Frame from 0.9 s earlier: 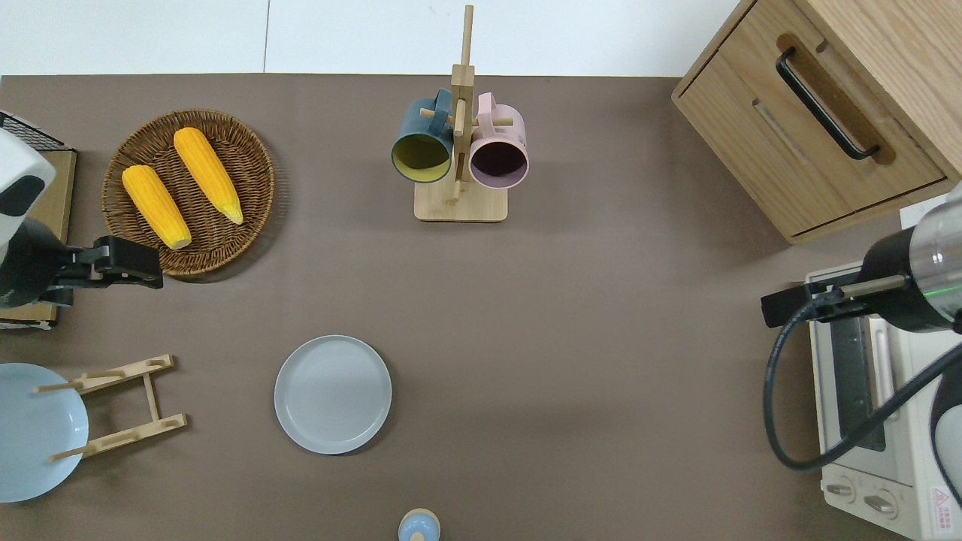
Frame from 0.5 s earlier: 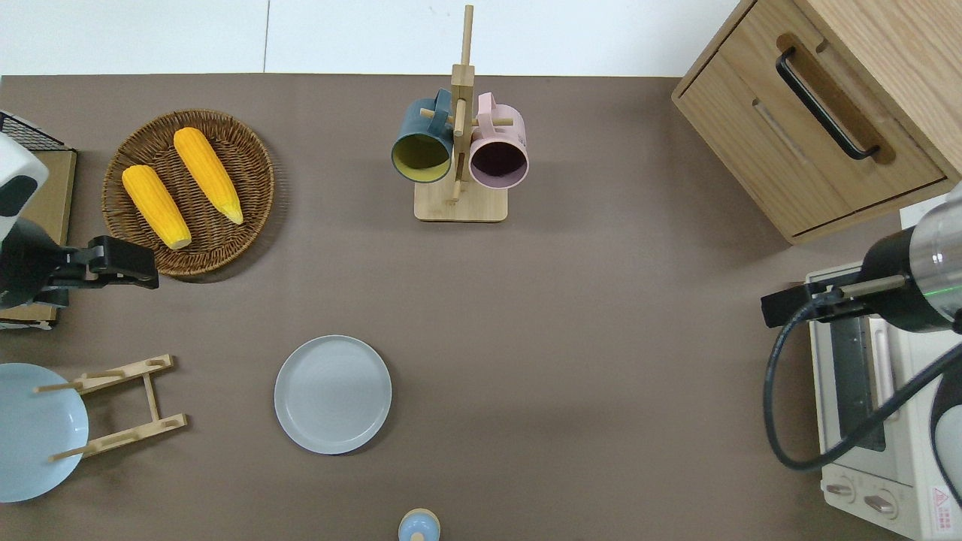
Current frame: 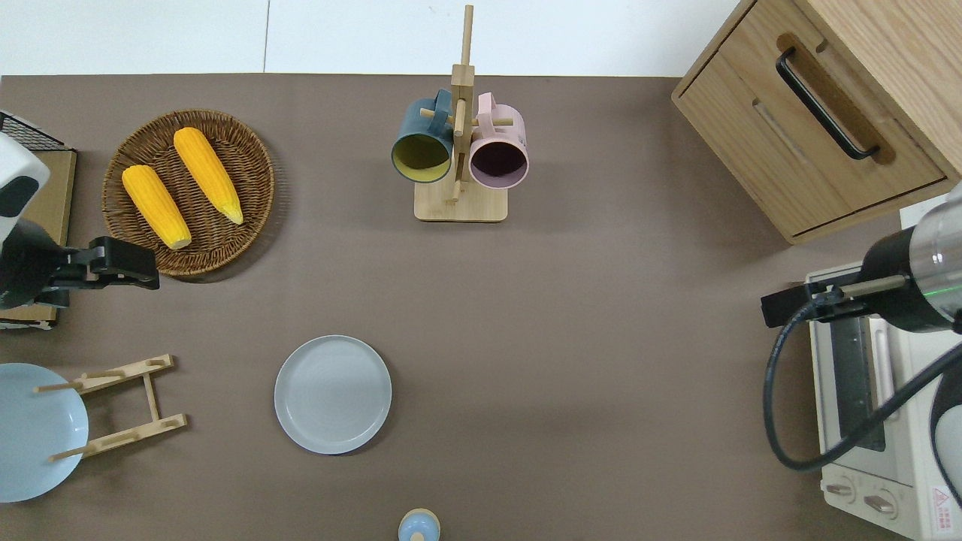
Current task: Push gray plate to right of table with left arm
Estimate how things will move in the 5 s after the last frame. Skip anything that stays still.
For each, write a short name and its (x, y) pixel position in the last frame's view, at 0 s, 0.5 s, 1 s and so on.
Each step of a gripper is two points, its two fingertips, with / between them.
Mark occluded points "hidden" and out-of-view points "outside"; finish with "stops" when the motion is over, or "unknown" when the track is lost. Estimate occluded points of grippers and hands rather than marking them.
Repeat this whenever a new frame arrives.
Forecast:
gray plate: (332, 394) (332, 394) (332, 394) (332, 394) (332, 394) (332, 394) (332, 394) (331, 392) (328, 388) (328, 388) (359, 374)
left gripper: (155, 252)/(158, 286) (167, 275)/(170, 307) (186, 313)/(188, 343) (217, 334)/(217, 358) (268, 361)/(268, 379) (306, 376)/(307, 391) (313, 376)/(314, 391) (298, 375)/(300, 389) (296, 376)/(298, 389) (296, 376)/(298, 389) (331, 364)/(335, 379)

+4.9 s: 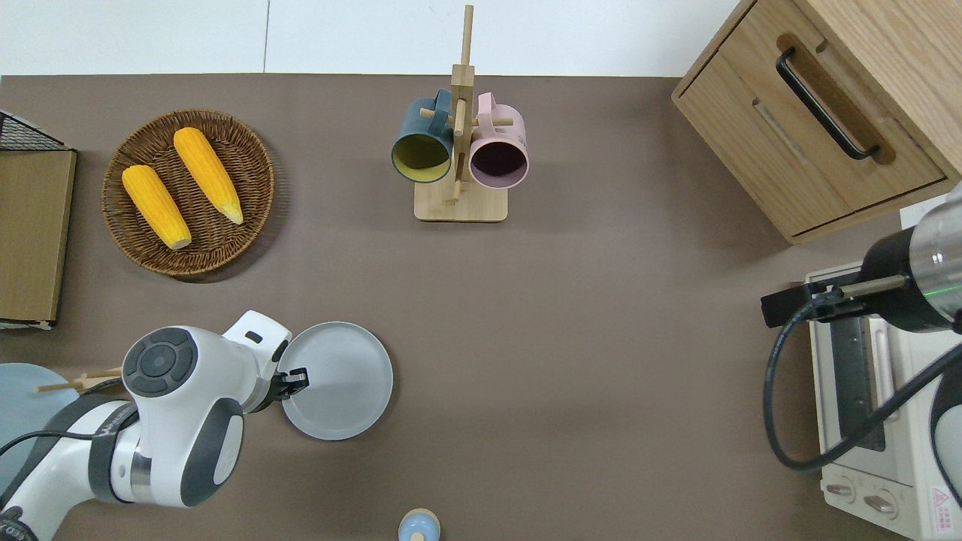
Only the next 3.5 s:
gray plate: (335, 380) (425, 356) (513, 341) (534, 337) stops
left gripper: (305, 370)/(308, 385) (404, 349)/(408, 362) (498, 337)/(504, 349) (520, 328)/(527, 340) (527, 318)/(535, 331) (489, 290)/(498, 309) (401, 255)/(409, 283) (355, 242)/(358, 274)

